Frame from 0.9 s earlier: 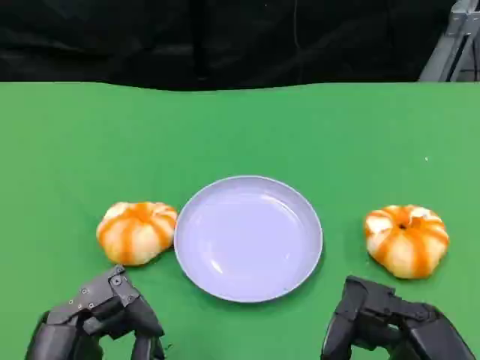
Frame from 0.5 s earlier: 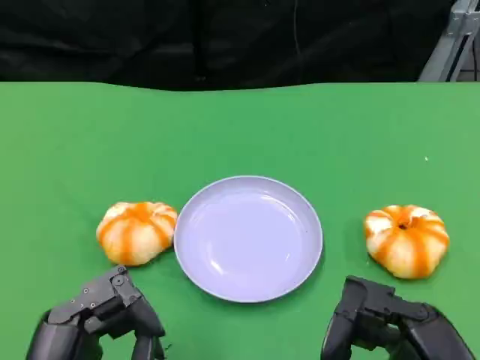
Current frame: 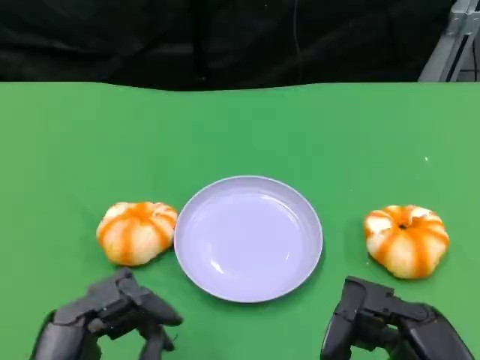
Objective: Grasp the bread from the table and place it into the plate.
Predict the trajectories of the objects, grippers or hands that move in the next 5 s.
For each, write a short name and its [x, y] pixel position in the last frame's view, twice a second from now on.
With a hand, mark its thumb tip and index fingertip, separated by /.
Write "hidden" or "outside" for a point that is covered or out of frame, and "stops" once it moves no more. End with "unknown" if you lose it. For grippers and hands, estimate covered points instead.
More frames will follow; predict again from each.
orange-striped bread bun: [137, 232] [137, 232] [137, 232] [136, 230] [127, 220] [172, 186] [237, 204] [255, 235] [258, 268] stops
left robot hand: [167, 341]/[181, 321] [182, 319]/[175, 237] [161, 270]/[158, 190] [144, 265]/[148, 204] [127, 249]/[135, 203] [162, 219]/[177, 172] [223, 234]/[245, 189] [236, 266]/[265, 214] [241, 285]/[265, 229] [240, 283]/[263, 221] [227, 259]/[244, 183]
right robot hand: [360, 358]/[330, 358] [357, 358]/[327, 358] [352, 358]/[322, 358] [350, 358]/[320, 358] [348, 358]/[318, 358] [346, 358]/[316, 358] stops

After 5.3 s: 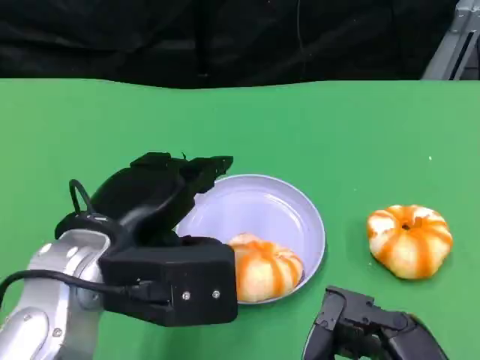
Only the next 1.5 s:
left robot hand: [219, 244]/[232, 160] [216, 272]/[226, 200] [172, 324]/[183, 286] [145, 355]/[157, 337]
right robot hand: [343, 358]/[313, 358] [343, 358]/[313, 358] [352, 358]/[322, 358] [357, 358]/[327, 358]

